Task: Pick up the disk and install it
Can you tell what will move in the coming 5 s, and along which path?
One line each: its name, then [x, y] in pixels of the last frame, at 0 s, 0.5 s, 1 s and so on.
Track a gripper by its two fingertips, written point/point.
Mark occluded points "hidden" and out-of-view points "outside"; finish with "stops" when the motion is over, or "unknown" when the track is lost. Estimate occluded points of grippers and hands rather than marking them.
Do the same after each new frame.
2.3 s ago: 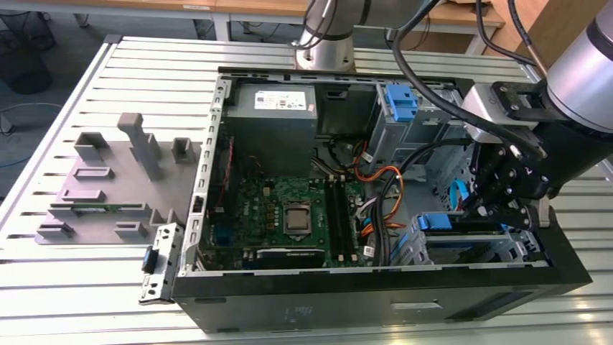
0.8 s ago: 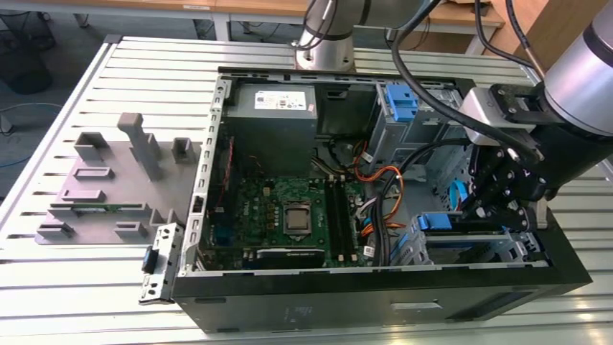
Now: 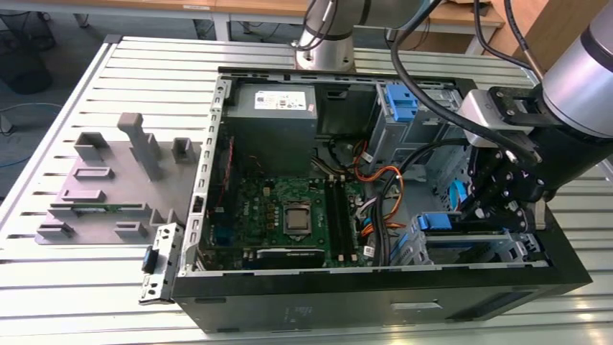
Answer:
black robot gripper: [458, 209]/[462, 218] [458, 209]/[462, 218] [458, 209]/[462, 218] [458, 210]/[462, 218] [460, 208]/[464, 217] [462, 205]/[466, 215] [464, 203]/[468, 214] [466, 200]/[471, 212] stops

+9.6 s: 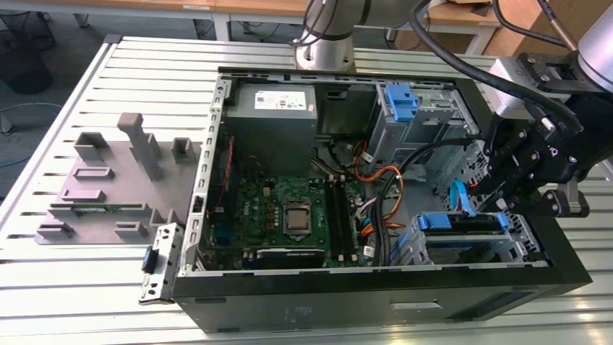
black robot gripper: [475, 191]/[482, 208] [473, 187]/[483, 212] [472, 185]/[483, 213] [471, 184]/[483, 212] [474, 182]/[485, 210] [478, 183]/[489, 211] stops

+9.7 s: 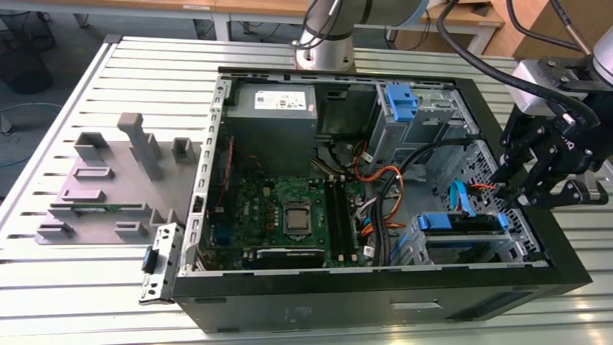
power cable with red wires and black plug: [487, 189] [487, 189] [487, 190] [486, 190] [485, 191] [484, 192] [483, 193] [483, 197] [484, 199] stops
black robot gripper: [490, 179]/[501, 205] [491, 182]/[499, 202] [492, 185]/[497, 200] [492, 187]/[495, 199] [490, 189]/[493, 200] [488, 190]/[491, 201] [486, 192]/[489, 203] [486, 196]/[489, 207] [488, 200]/[491, 211] [489, 204]/[493, 214] [489, 206]/[493, 216]

